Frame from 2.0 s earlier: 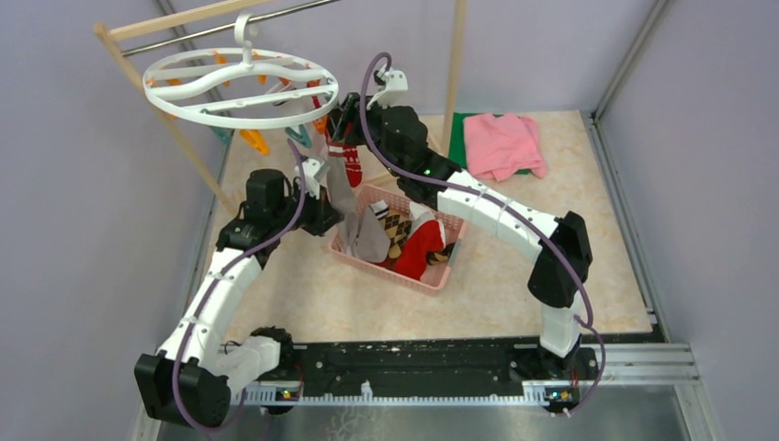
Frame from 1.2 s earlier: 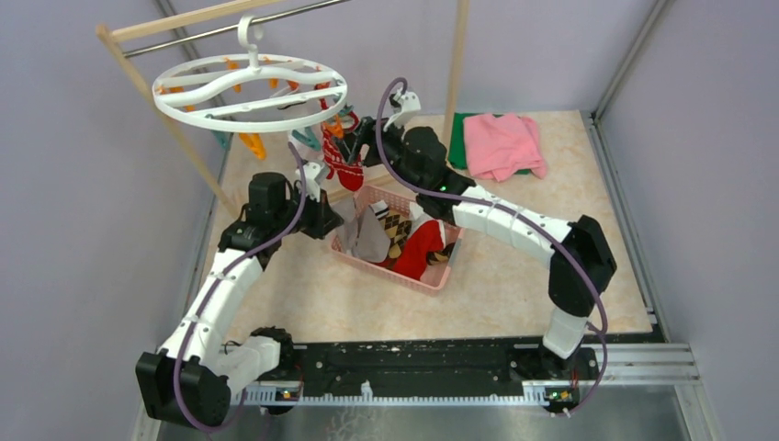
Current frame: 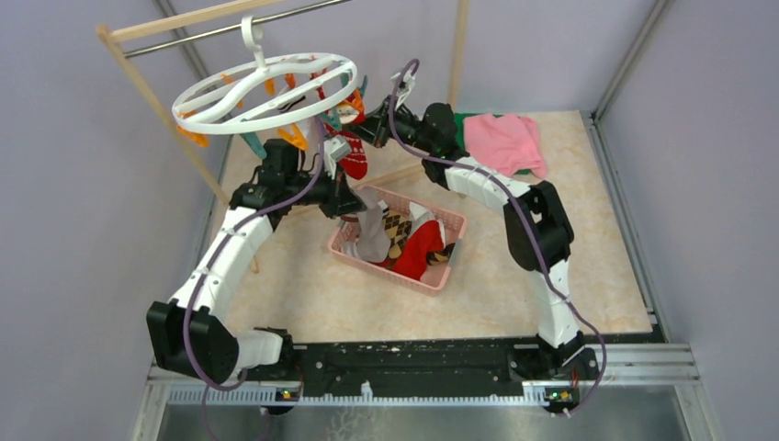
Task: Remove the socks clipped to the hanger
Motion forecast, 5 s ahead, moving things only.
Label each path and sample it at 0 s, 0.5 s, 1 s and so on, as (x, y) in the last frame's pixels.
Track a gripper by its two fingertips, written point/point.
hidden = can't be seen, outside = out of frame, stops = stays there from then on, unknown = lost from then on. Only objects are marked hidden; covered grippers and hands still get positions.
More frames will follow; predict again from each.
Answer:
white round clip hanger: (264, 93) (261, 94) (257, 92) (253, 91) (249, 92) (246, 93) stops
grey sock: (369, 216) (383, 221) (389, 214) stops
red patterned Christmas sock: (349, 138) (342, 148) (346, 162) (347, 172) (343, 178) (334, 179) (331, 182) (333, 186) (333, 186) (333, 186) (335, 197)
red patterned Christmas sock: (326, 115) (309, 124) (318, 124) (337, 129) (342, 136) (342, 139) stops
white sock with black stripes: (296, 105) (274, 117) (292, 114) (312, 110) (314, 115) stops
robot's left gripper: (366, 206)/(366, 206) (358, 225)/(376, 244) (341, 232)/(362, 252) (336, 218)/(358, 234) (328, 200)/(351, 214) (337, 202)/(337, 202) (333, 210)/(333, 210) (340, 212)/(340, 212) stops
robot's right gripper: (343, 126)/(343, 126) (338, 137)/(339, 137) (342, 162)/(342, 161) (335, 176)/(336, 176) (331, 182)/(331, 182) (322, 184)/(324, 183) (354, 150)/(368, 143) (340, 129)/(350, 118) (334, 137)/(339, 127) (329, 119)/(331, 114) (327, 116)/(328, 115)

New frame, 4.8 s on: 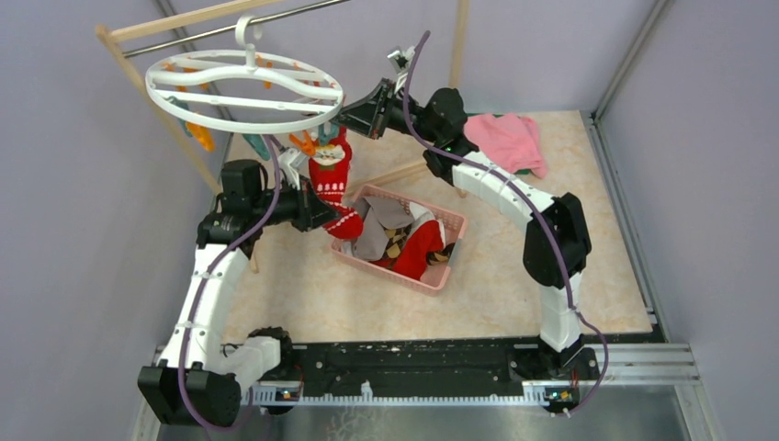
red patterned Christmas sock: (332, 185) (341, 220) (366, 229) (390, 240) (397, 242) stops
red patterned Christmas sock: (343, 143) (343, 145) (340, 134) (340, 132) (336, 131) (348, 129) (336, 126) (331, 129) (330, 133) (335, 128) (342, 130)
robot's left gripper: (339, 214)/(339, 214) (343, 223)/(343, 223) (368, 230)/(368, 230) (388, 233)/(399, 240) (370, 247)/(384, 266) (337, 246)/(354, 265) (330, 240)/(347, 260) (329, 236)/(346, 256) stops
robot's right gripper: (330, 117)/(330, 116) (322, 117)/(323, 117) (323, 116)/(323, 116) (325, 115)/(326, 114) (325, 121)/(330, 116) (339, 160)/(354, 149) (332, 132)/(346, 123) (330, 116)/(334, 114) (333, 141)/(350, 131) (320, 124)/(339, 112) (332, 114)/(332, 114)

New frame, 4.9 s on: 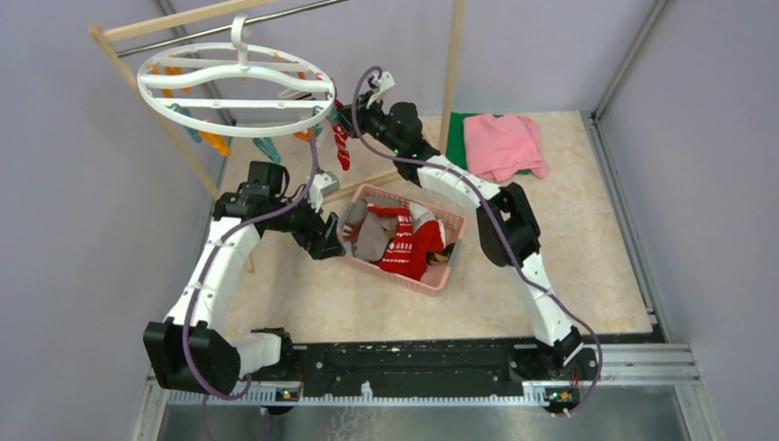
white round clip hanger: (236, 89) (256, 89) (249, 92) (233, 93) (238, 94) (249, 95) (243, 94) (243, 94) (248, 94) stops
red patterned Christmas sock: (340, 129) (354, 135) (347, 168) (336, 191) (338, 189) (344, 189) (343, 193) (346, 195) (349, 195) (349, 195) (348, 202)
white sock with black stripes: (307, 110) (327, 113) (326, 133) (318, 147) (326, 150) (352, 162) stops
robot's left gripper: (328, 231)/(344, 251) (334, 222)/(350, 241) (338, 203)/(355, 223) (337, 204)/(350, 219) (341, 205)/(341, 205) (340, 208)/(340, 208) (341, 216)/(341, 216) (348, 221)/(348, 221) (347, 217)/(347, 217) stops
robot's right gripper: (331, 112)/(331, 112) (347, 122)/(347, 122) (326, 148)/(327, 148) (318, 174)/(318, 174) (318, 176)/(324, 174) (340, 165)/(358, 159) (352, 141)/(350, 131) (346, 128)/(334, 118) (340, 121)/(331, 117) (340, 112)/(335, 109) (336, 114)/(335, 114)

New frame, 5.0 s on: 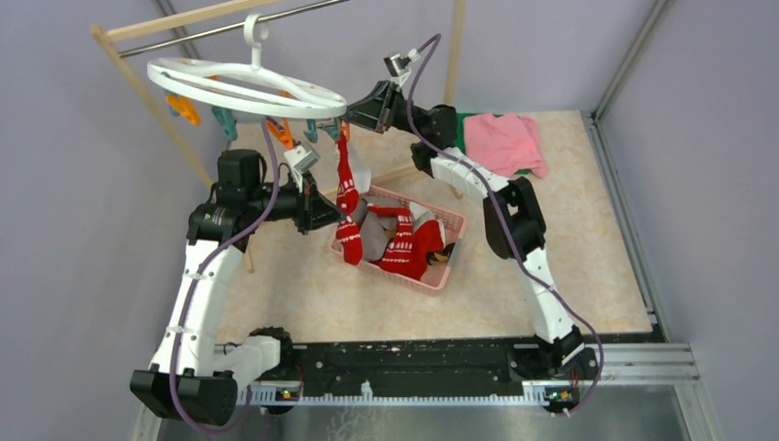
white round clip hanger: (247, 89) (258, 92) (264, 89) (263, 87) (274, 88) (274, 88) (275, 88) (273, 88) (271, 89) stops
red patterned Christmas sock: (397, 240) (397, 240) (397, 240) (397, 240) (400, 248) (406, 256) (407, 253) stops
red patterned Christmas sock: (348, 202) (351, 232) (354, 236) (370, 238) (391, 240) (413, 245) stops
white sock with black stripes: (357, 162) (348, 149) (372, 132) (313, 105) (301, 111) (270, 115) (280, 117) (283, 109) (288, 108) (294, 105) (309, 104)
robot's left gripper: (345, 215)/(345, 215) (345, 219)/(345, 219) (345, 223)/(345, 223) (357, 237)/(357, 237) (393, 234)/(393, 234) (417, 223)/(417, 259) (367, 219)/(372, 257) (311, 209)/(332, 237) (298, 190)/(327, 204) (294, 146)/(324, 150) (302, 134)/(324, 136)
robot's right gripper: (336, 115)/(335, 115) (338, 111)/(342, 106) (351, 140)/(363, 135) (352, 137)/(370, 128) (390, 169)/(413, 161) (425, 192)/(439, 188) (409, 227)/(413, 227) (412, 229)/(419, 228) (410, 199)/(436, 193) stops

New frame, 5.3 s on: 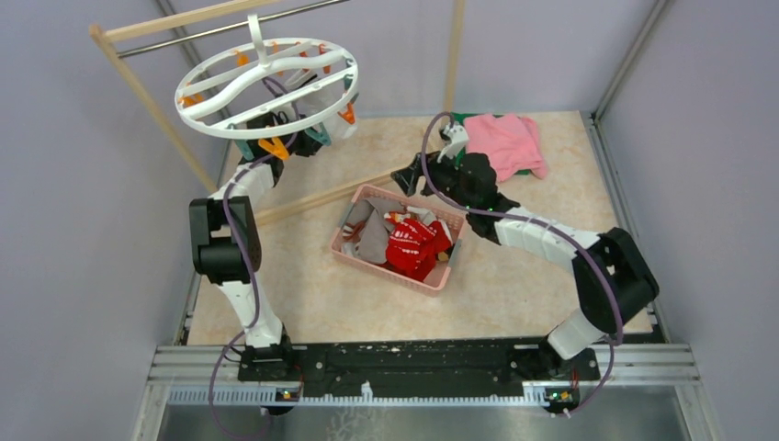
white sock with black stripes: (325, 107) (319, 114) (331, 111) (341, 119) (362, 124) (384, 120) (404, 116) (390, 145) (353, 177) (328, 194) (324, 194)
robot's left gripper: (327, 137)/(327, 137) (331, 160)/(331, 160) (326, 208)/(338, 208) (326, 223)/(339, 226) (326, 226)/(338, 230) (328, 238)/(338, 244) (316, 241)/(326, 256) (306, 256)/(318, 276) (321, 236)/(330, 264) (327, 214)/(336, 245) (330, 210)/(332, 219)
robot's right gripper: (393, 172)/(415, 165) (372, 153)/(393, 144) (342, 138)/(364, 123) (341, 132)/(362, 114) (364, 148)/(364, 148) (389, 125)/(389, 125) (428, 115)/(429, 114) (413, 138)/(414, 138) (353, 194)/(354, 194) (318, 210)/(318, 210) (314, 210)/(314, 209)

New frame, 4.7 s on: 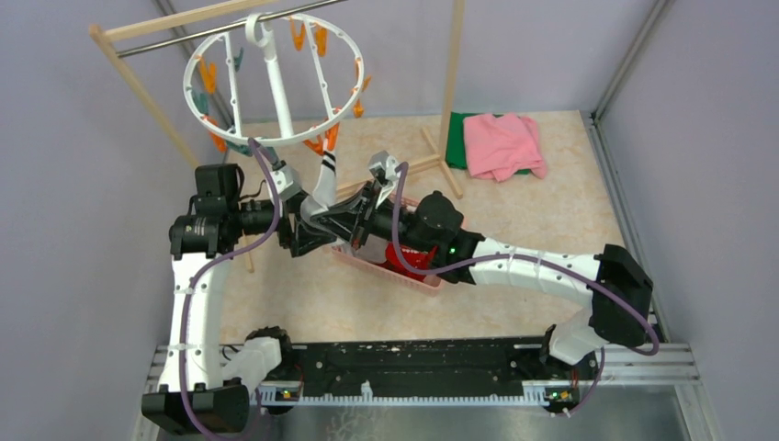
white sock with black stripes: (323, 195) (325, 193) (328, 198) (329, 202) (329, 202) (329, 202) (329, 206) (333, 220) (334, 223) (336, 225) (346, 228)
robot's left gripper: (326, 207)/(336, 236) (331, 214)/(331, 214) (333, 217)/(333, 217) (335, 222)/(335, 222) (335, 222)/(335, 222) (335, 222)/(335, 222) (333, 222)/(333, 222) (328, 230)/(328, 230) (329, 229)/(329, 229) (331, 231)/(331, 231) (325, 218)/(336, 250)
robot's right gripper: (311, 216)/(312, 215) (325, 199)/(332, 190) (338, 149)/(343, 132) (330, 148)/(325, 134) (323, 148)/(315, 137) (314, 138)/(310, 134) (310, 141)/(309, 140) (312, 140)/(312, 138) (322, 168)/(332, 154) (327, 233)/(331, 217) (353, 215)/(353, 215)

